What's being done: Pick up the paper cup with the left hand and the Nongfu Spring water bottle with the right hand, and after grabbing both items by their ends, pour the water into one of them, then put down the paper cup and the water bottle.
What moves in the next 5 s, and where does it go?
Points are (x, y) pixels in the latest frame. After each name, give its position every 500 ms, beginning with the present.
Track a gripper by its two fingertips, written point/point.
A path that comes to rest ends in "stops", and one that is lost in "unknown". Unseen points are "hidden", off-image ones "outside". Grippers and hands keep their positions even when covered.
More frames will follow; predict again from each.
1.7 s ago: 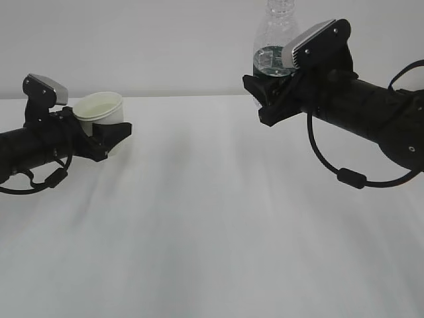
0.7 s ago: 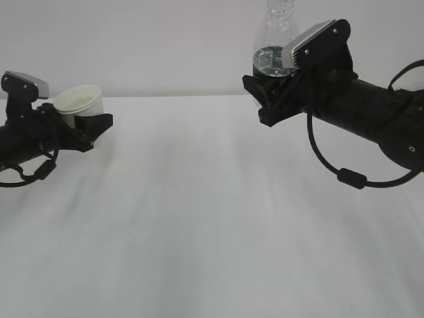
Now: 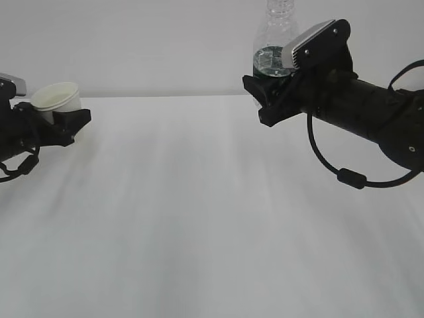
white paper cup: (60, 113) (56, 112) (58, 122) (62, 134) (63, 140) (64, 145) stops
robot's left gripper: (69, 106)/(89, 112) (64, 105)/(84, 110) (68, 115)/(87, 120) (70, 126)/(89, 131) (70, 135)/(89, 141) (69, 137)/(88, 143) (66, 134)/(90, 142) (66, 134)/(90, 142) (67, 135)/(93, 143) (67, 135)/(94, 143) (67, 140)/(93, 147)

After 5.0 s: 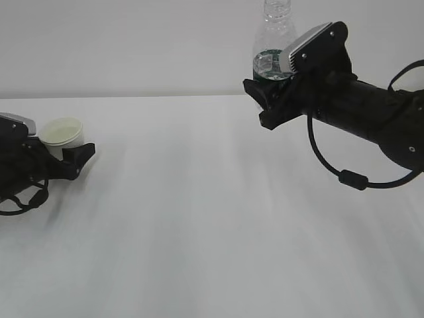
clear water bottle with green label: (274, 60) (274, 59) (274, 59) (274, 58) (274, 58) (275, 58) (281, 53) (292, 49) (303, 50) (312, 52) (327, 60)
robot's left gripper: (67, 140)/(93, 147) (62, 146)/(89, 152) (56, 147)/(84, 154) (54, 154)/(82, 160) (46, 153)/(75, 160) (42, 160)/(71, 166) (39, 156)/(68, 161) stops
robot's right gripper: (249, 84)/(271, 67) (249, 84)/(271, 67) (248, 84)/(271, 66) (248, 83)/(271, 65) (248, 83)/(271, 65) (249, 82)/(271, 65) (254, 77)/(278, 61) (267, 68)/(293, 57) (280, 71)/(307, 60) (287, 74)/(314, 63) (303, 82)/(331, 72)

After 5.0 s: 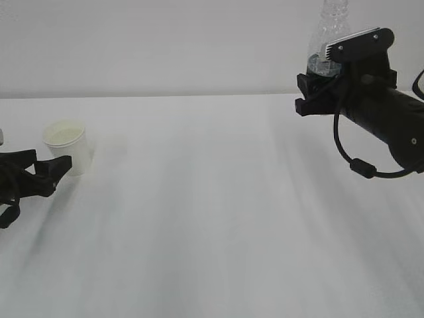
clear water bottle with green label: (327, 60) (348, 70) (349, 93) (349, 113) (348, 125) (349, 128) (347, 134) (341, 137) stops
robot's right gripper: (303, 82)/(331, 72) (322, 93)/(351, 84) (322, 114)/(350, 108) (326, 131)/(353, 127) (324, 144)/(351, 140) (324, 143)/(351, 140) (322, 152)/(349, 149) (314, 152)/(342, 148) (312, 150)/(343, 145) (316, 155)/(347, 149) (322, 150)/(355, 145)

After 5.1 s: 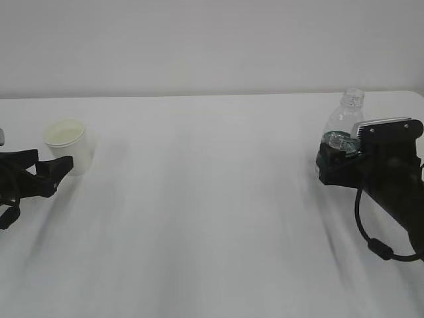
robot's left gripper: (41, 155)/(69, 160) (41, 155)/(70, 160) (37, 149)/(66, 155) (35, 148)/(64, 154) (25, 137)/(56, 143) (18, 132)/(50, 140) (7, 131)/(41, 138) outside/(29, 119) outside/(12, 98) outside outside
robot's right gripper: (322, 152)/(356, 146) (327, 171)/(361, 166) (333, 166)/(369, 161) (337, 165)/(373, 159) (339, 167)/(376, 161) (343, 154)/(382, 147) (348, 143)/(388, 136) (350, 141)/(390, 134) (362, 128)/(404, 121) (378, 113)/(422, 105) (405, 101)/outside

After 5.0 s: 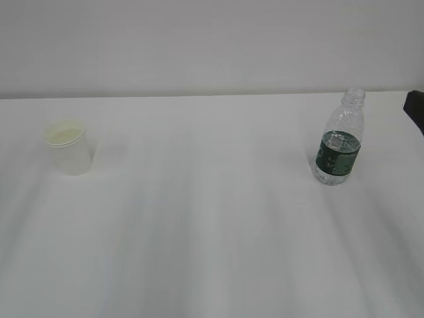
robot's right gripper: (407, 99)/outside outside outside outside outside outside outside outside outside stops

